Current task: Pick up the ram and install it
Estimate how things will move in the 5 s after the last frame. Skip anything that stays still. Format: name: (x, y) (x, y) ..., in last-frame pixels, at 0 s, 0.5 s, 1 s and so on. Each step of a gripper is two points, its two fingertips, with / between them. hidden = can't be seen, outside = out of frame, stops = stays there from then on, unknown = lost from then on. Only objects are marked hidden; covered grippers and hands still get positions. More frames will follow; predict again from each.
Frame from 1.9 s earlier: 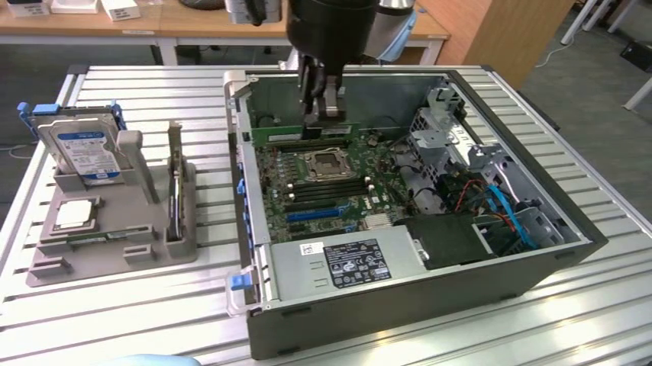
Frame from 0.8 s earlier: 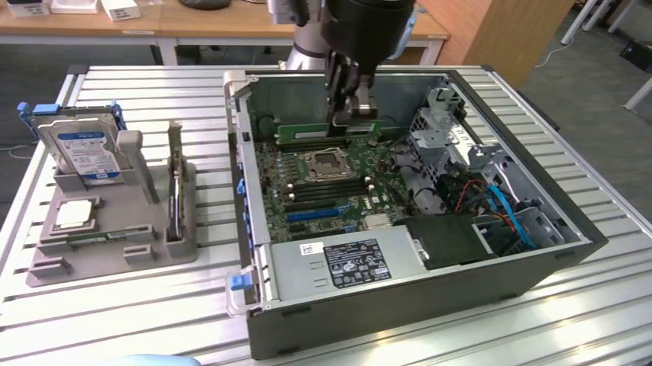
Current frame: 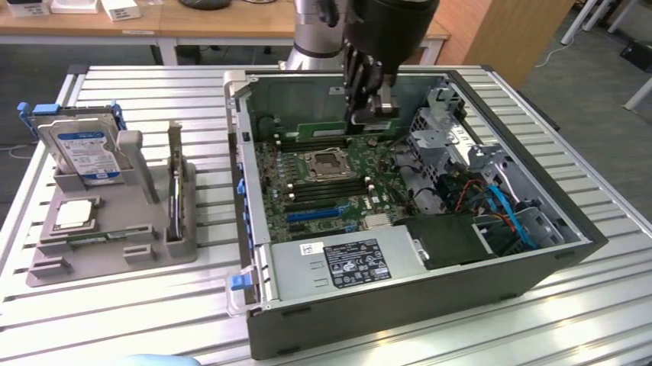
green RAM stick: (347, 129) (351, 128) (355, 127) (357, 124) (357, 121) stops
black robot gripper: (354, 132)/(354, 125) (357, 131)/(357, 124) (361, 130)/(361, 123) (363, 127)/(363, 120) (363, 123)/(363, 117) (363, 121)/(363, 115) stops

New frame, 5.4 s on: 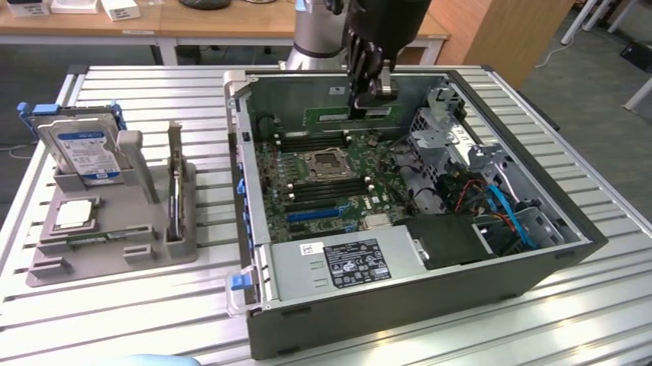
green RAM stick: (351, 117) (350, 114) (349, 112) (347, 109) (347, 107) (346, 109) (345, 113) (344, 117) (343, 122) (343, 127) (342, 131)
black robot gripper: (358, 118)/(358, 112) (356, 115)/(356, 109) (355, 113)/(355, 107) (352, 111)/(352, 105) (352, 109)/(352, 103) (351, 111)/(351, 105) (350, 115)/(350, 109) (349, 120)/(349, 114) (348, 125)/(348, 118) (347, 129)/(347, 123) (346, 134)/(346, 128)

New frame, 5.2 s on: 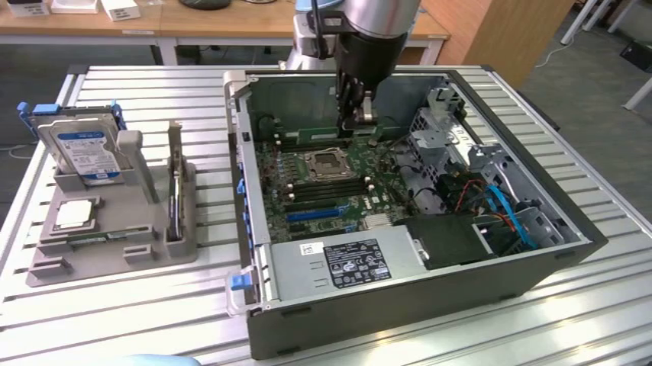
green RAM stick: (341, 133) (340, 138) (339, 142) (338, 146) (337, 151) (336, 154) (335, 157) (335, 160) (335, 162) stops
black robot gripper: (345, 136)/(345, 130) (344, 141)/(344, 134) (343, 145)/(343, 139) (342, 149)/(342, 143) (341, 154)/(341, 148) (340, 157)/(340, 151) (340, 160)/(340, 154) (339, 162)/(339, 156) (339, 165)/(339, 159) stops

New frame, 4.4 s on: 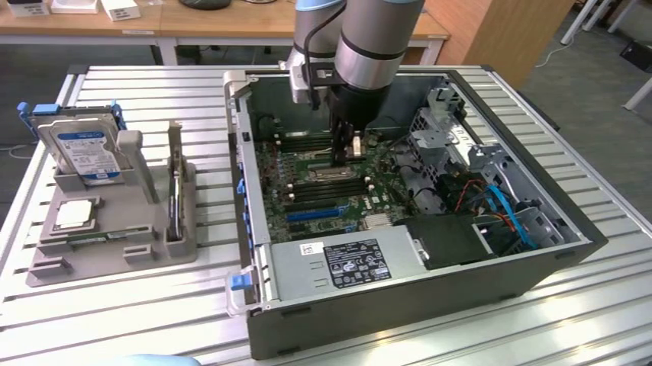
green RAM stick: (334, 165) (334, 167) (334, 169) (333, 171) (333, 173) (333, 174) (333, 177) (333, 180) stops
black robot gripper: (338, 167)/(338, 161) (338, 169)/(338, 162) (339, 170)/(339, 164) (339, 172)/(339, 166) (339, 174)/(339, 168) (340, 175)/(340, 169) (340, 178)/(340, 172) (339, 181)/(339, 175) stops

